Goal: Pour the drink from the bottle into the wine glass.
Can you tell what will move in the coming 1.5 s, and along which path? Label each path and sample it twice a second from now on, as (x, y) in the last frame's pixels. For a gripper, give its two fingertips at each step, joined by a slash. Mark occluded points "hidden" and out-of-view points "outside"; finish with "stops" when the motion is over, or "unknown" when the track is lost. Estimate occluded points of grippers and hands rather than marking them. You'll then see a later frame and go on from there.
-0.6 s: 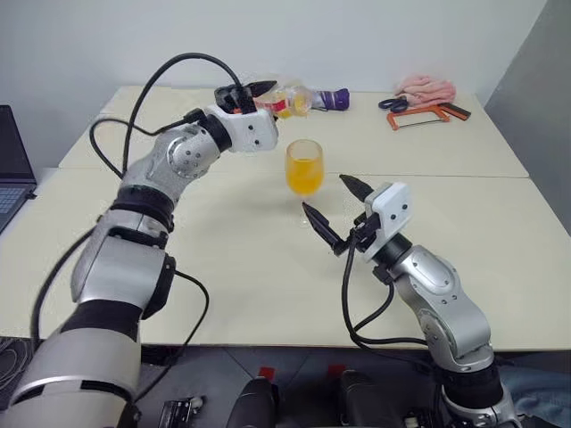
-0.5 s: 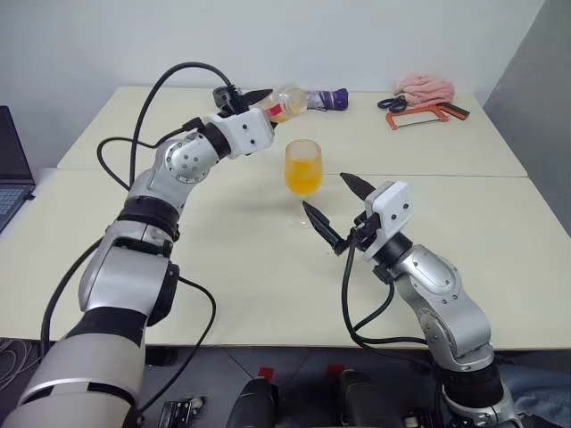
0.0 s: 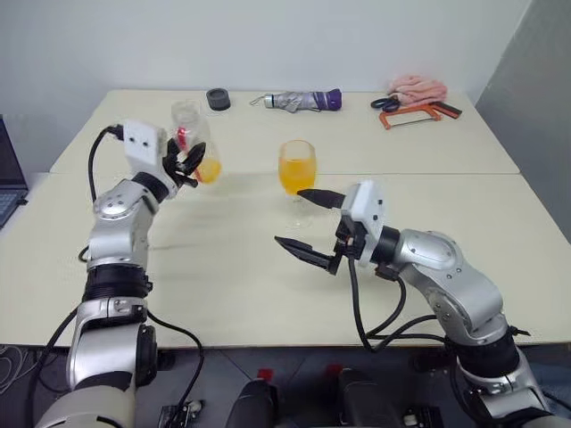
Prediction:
clear plastic juice bottle: (196, 144) (178, 184) stops
left gripper: (173, 138)/(204, 143) (154, 179)/(185, 181) (158, 189)/(194, 194) (151, 212)/(191, 218)
right gripper: (274, 236)/(296, 193) (263, 230)/(285, 189) (277, 241)/(297, 202) (337, 234)/(368, 215)

